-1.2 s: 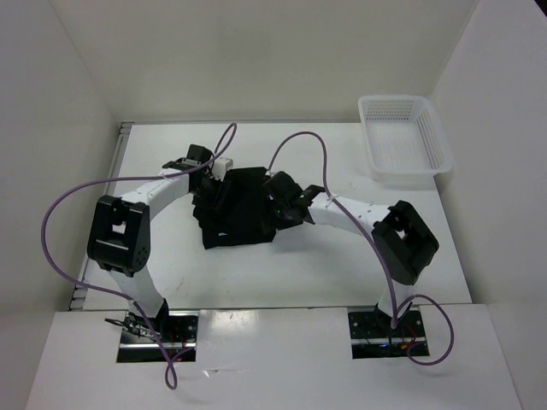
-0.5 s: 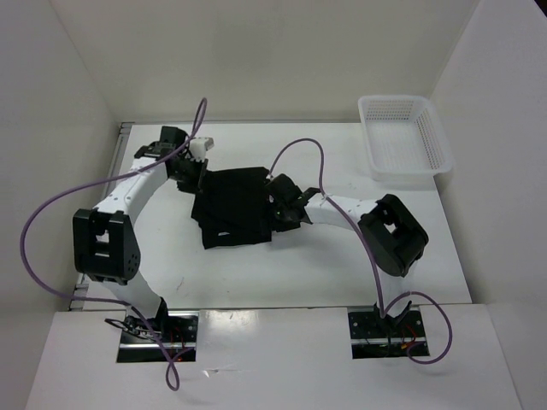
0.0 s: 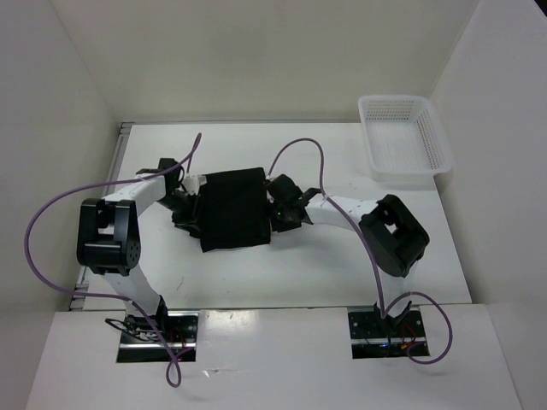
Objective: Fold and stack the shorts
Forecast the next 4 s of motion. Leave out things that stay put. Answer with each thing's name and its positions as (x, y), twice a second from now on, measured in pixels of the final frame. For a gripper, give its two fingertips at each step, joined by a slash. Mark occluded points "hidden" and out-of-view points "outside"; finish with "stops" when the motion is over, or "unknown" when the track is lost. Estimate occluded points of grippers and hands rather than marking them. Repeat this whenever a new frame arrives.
black shorts: (232, 208) (231, 208) (231, 208) (234, 208) (251, 215) (257, 217) stops
robot's left gripper: (197, 233)/(206, 232) (189, 194)/(205, 194) (189, 193)/(203, 194) (195, 191)/(200, 191) (220, 196)/(225, 197) (221, 193)/(232, 196) (198, 173)/(218, 177) (130, 178)/(157, 175) (122, 179)/(150, 176)
robot's right gripper: (262, 234)/(282, 229) (267, 228)/(278, 224) (265, 238)/(272, 235) (274, 238)/(274, 238) (286, 253)/(286, 253) (288, 248)/(307, 246) (308, 193)/(336, 195) (342, 180)/(371, 184) (345, 178)/(375, 183)

